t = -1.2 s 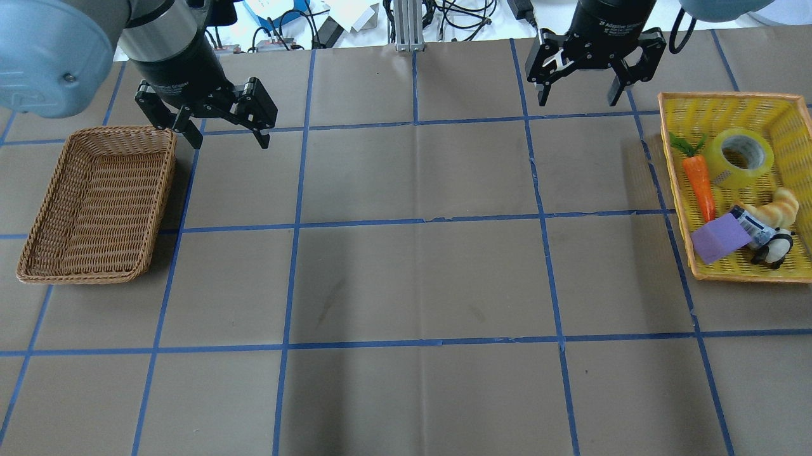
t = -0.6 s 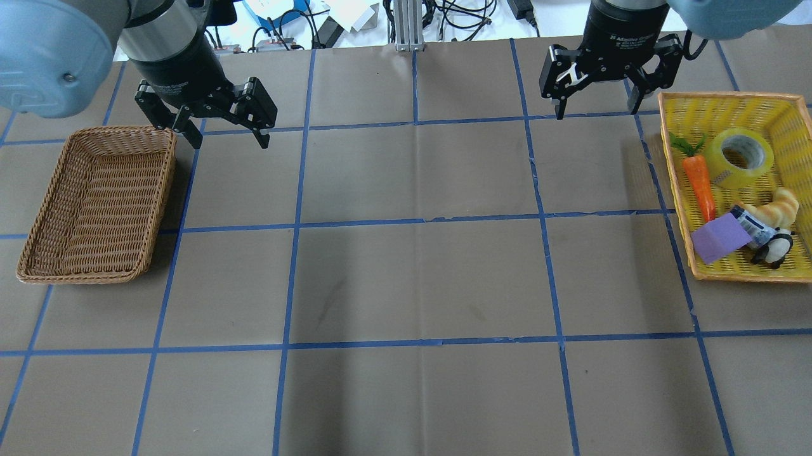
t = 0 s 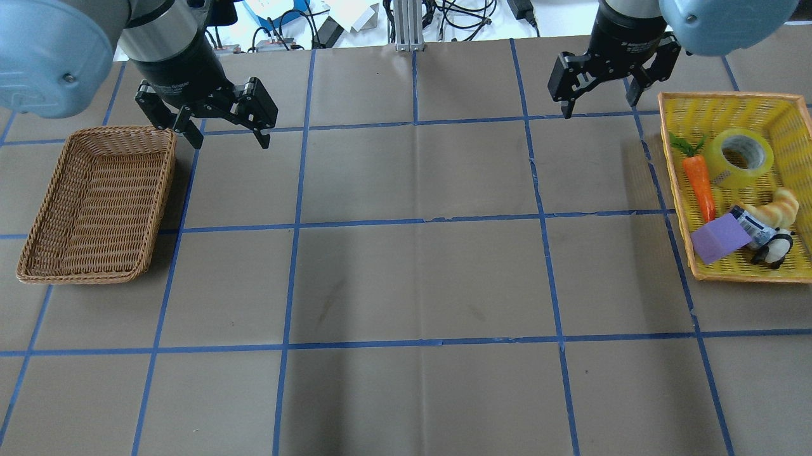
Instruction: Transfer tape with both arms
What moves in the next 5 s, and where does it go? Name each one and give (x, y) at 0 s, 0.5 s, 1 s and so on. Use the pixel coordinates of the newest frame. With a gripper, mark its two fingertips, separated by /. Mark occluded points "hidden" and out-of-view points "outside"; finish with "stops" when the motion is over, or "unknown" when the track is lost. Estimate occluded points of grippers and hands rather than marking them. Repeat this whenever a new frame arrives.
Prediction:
yellow tape roll: (738, 157) (738, 157) (738, 157) (739, 157) (744, 159) (749, 161) (738, 142) (664, 137) (520, 181) (445, 233) (436, 241)
robot's left gripper: (204, 144)/(265, 144) (204, 144)/(265, 143) (203, 144)/(265, 143) (203, 143)/(265, 143) (204, 144)/(265, 143) (203, 143)/(265, 142) (203, 143)/(265, 142) (203, 143)/(265, 142) (203, 143)/(265, 142) (205, 144)/(266, 143) (217, 156)/(277, 155)
robot's right gripper: (571, 114)/(631, 103) (707, 114)/(758, 98) (723, 149)/(762, 133) (701, 171)/(735, 157) (712, 172)/(736, 162) (726, 168)/(734, 164) (734, 149)/(744, 145) (636, 130)/(647, 127) (484, 179)/(495, 178) (405, 229)/(417, 230) (407, 192)/(455, 192)

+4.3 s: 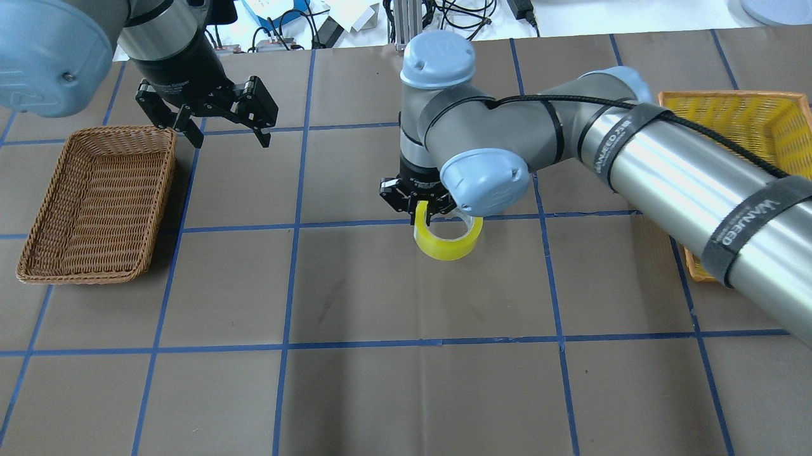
yellow tape roll: (448, 231) (439, 238) (430, 246) (422, 253) (422, 253) (417, 251) (352, 218) (286, 185) (217, 161) (133, 177) (107, 185)
robot's left gripper: (204, 143)/(265, 143) (211, 151)/(271, 151) (252, 173)/(307, 173) (339, 217)/(385, 221) (372, 240)/(415, 241) (382, 245)/(414, 249) (391, 242)/(402, 243) (332, 193)/(342, 194) (178, 160)/(189, 161) (89, 168)/(99, 172) (72, 167)/(101, 176)
robot's right gripper: (419, 219)/(430, 220) (396, 217)/(430, 218) (463, 132)/(518, 131) (503, 110)/(564, 108) (518, 116)/(580, 111) (541, 118)/(602, 111) stops

